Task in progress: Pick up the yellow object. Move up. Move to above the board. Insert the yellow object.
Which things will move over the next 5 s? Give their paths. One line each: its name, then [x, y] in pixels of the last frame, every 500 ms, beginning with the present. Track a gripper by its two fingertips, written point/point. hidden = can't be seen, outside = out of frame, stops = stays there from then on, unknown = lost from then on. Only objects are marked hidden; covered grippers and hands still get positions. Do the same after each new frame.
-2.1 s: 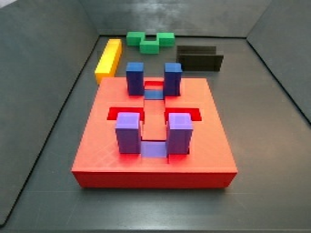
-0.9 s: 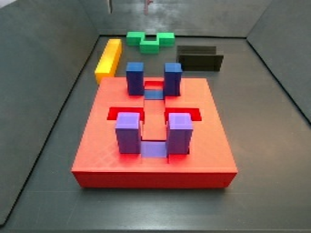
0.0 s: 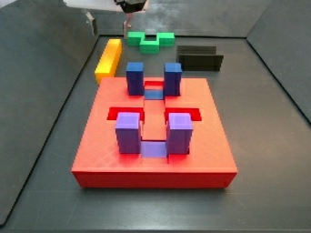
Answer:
yellow rectangular bar: [109, 61] [109, 61] [109, 61] [109, 61] [109, 61] [109, 61] [110, 61] [110, 61] [110, 60] [109, 55] [97, 20]
gripper: [125, 37]/[95, 34] [126, 43]/[96, 42] [125, 50]/[95, 48] [124, 50]/[95, 48] [124, 56]/[96, 54] [124, 58]/[96, 56] [117, 59]/[104, 58] [119, 59]/[106, 58] [117, 60]/[104, 59] [118, 51]/[105, 50] [111, 8]/[95, 7]

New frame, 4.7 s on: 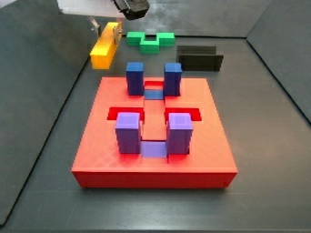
yellow rectangular bar: [105, 46] [91, 2] hidden hidden hidden [152, 6] [157, 33] [162, 61] [165, 83] [160, 85] [154, 86]
gripper: [115, 41]/[102, 41] outside outside outside outside outside [178, 30]/[151, 29] [182, 71]/[159, 69] [176, 73]/[153, 71] [162, 68]/[138, 66] [166, 75]/[142, 74]

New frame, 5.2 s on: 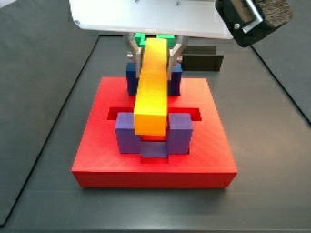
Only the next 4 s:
yellow rectangular bar: [153, 86] [154, 87] [154, 88] [154, 91] [153, 93] [155, 98] [158, 106] [157, 112] [156, 118]
gripper: [165, 76]/[142, 74] [165, 75]/[141, 75] [164, 77]/[140, 77] [165, 79]/[141, 78] [164, 83]/[141, 82] [165, 86]/[142, 84] [169, 96]/[147, 95] [167, 104]/[146, 103] [166, 109]/[145, 108]

